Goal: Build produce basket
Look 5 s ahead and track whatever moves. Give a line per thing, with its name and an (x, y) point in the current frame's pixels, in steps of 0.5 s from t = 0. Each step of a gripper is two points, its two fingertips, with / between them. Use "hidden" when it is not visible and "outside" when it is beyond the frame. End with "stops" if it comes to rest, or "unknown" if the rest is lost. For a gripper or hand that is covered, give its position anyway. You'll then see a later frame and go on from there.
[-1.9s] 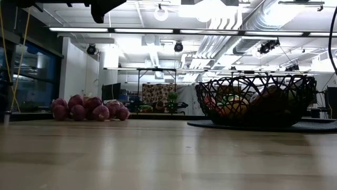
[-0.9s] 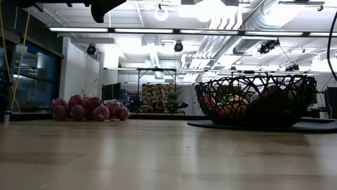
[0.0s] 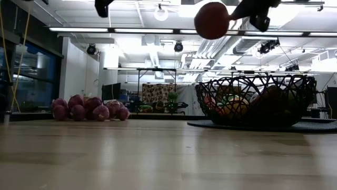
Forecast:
red apple: (212, 21) (192, 13) (192, 13) (221, 43) (250, 74) (267, 92) (267, 94) stops
robot's right gripper: (233, 17)/(233, 17) (209, 14)/(209, 14) (209, 14)/(209, 14) (217, 26)/(217, 26) (272, 69)/(272, 69) (276, 81)/(276, 81) (274, 81)/(277, 81) (261, 61)/(267, 63) (224, 10)/(223, 21) outside/(216, 10) outside/(216, 10)

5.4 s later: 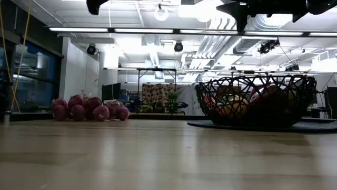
bunch of purple grapes: (90, 108) (90, 108) (90, 108) (90, 108) (90, 108) (90, 109) (97, 99) (112, 73) (128, 46) (141, 23) (144, 16)
robot's left gripper: outside (112, 50)/(120, 43) (92, 90)/(103, 89) (92, 94)/(103, 94) (94, 98)/(105, 99) (86, 104)/(97, 105) (89, 106)/(98, 107) (103, 86)/(109, 85) (118, 42)/(122, 37) (134, 5)/outside outside
robot's right gripper: outside/(217, 7) (219, 0)/(216, 11) (219, 8)/(217, 19) (220, 10)/(217, 20) (220, 12)/(218, 22) (220, 12)/(218, 22) (220, 12)/(218, 22) (220, 10)/(217, 21) outside/(211, 11) outside outside

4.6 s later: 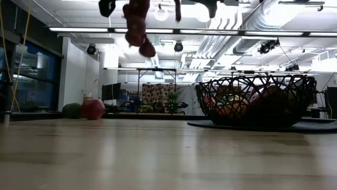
bunch of purple grapes: (143, 19) (144, 15) (144, 17) (158, 19) (172, 21) (194, 40) (222, 69) (223, 77) (223, 85) (223, 89) (223, 90)
robot's right gripper: outside outside outside outside outside (215, 21)/(216, 21) (240, 51)/(240, 51) (241, 81)/(241, 82) (249, 87)/(250, 87) (246, 85)/(252, 87) (242, 58)/(250, 61)

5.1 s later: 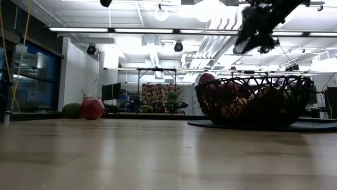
red pomegranate: (92, 109) (92, 109) (92, 109) (92, 109) (92, 109) (92, 109) (92, 109) (92, 109) (93, 109) (94, 109) (104, 97)
robot's left gripper: outside (134, 1)/outside (133, 4)/outside (133, 4)/outside (132, 21)/outside (126, 36)/(131, 13) (93, 78)/(111, 76) (86, 93)/(104, 95) (87, 102)/(107, 102) (87, 108)/(107, 109) (87, 109)/(107, 110)
robot's right gripper: (235, 47)/(242, 54) (224, 0)/(222, 16) outside/(211, 14) outside/(211, 13) outside/(211, 13) outside/(211, 13) outside/(211, 13) stops

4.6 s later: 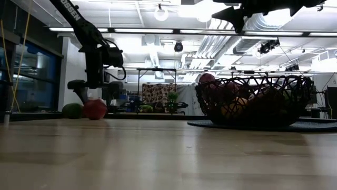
red pomegranate: (95, 109) (107, 95) (118, 80) (137, 30) (148, 2) (151, 0) (155, 0) (163, 0) (174, 3) (187, 8) (189, 1)
robot's left gripper: (87, 108)/(107, 109) (87, 109)/(107, 110) (96, 99)/(115, 96) (140, 31)/(146, 11) (148, 10)/outside (149, 8)/outside (154, 1)/outside (160, 3)/outside (172, 14)/outside (185, 18)/outside (187, 8)/outside
robot's right gripper: (213, 1)/(211, 15) (213, 1)/(211, 15) (213, 1)/(211, 15) outside/(210, 7) outside/(193, 6) outside/(190, 2) outside/(190, 4) (191, 3)/(193, 16) outside/(191, 6) outside/(190, 2) outside

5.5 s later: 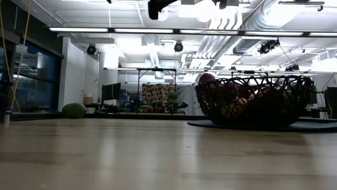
red pomegranate: hidden hidden hidden hidden hidden (176, 0) (179, 4) (185, 12) (189, 15) stops
robot's left gripper: outside outside outside outside outside (172, 1)/outside (173, 11)/outside (179, 22)/outside (184, 25)/(188, 1) stops
robot's right gripper: outside outside outside outside outside outside outside/(196, 3) outside/(202, 9) (182, 9)/(194, 19) (181, 10)/(192, 21) (182, 12)/(192, 21)

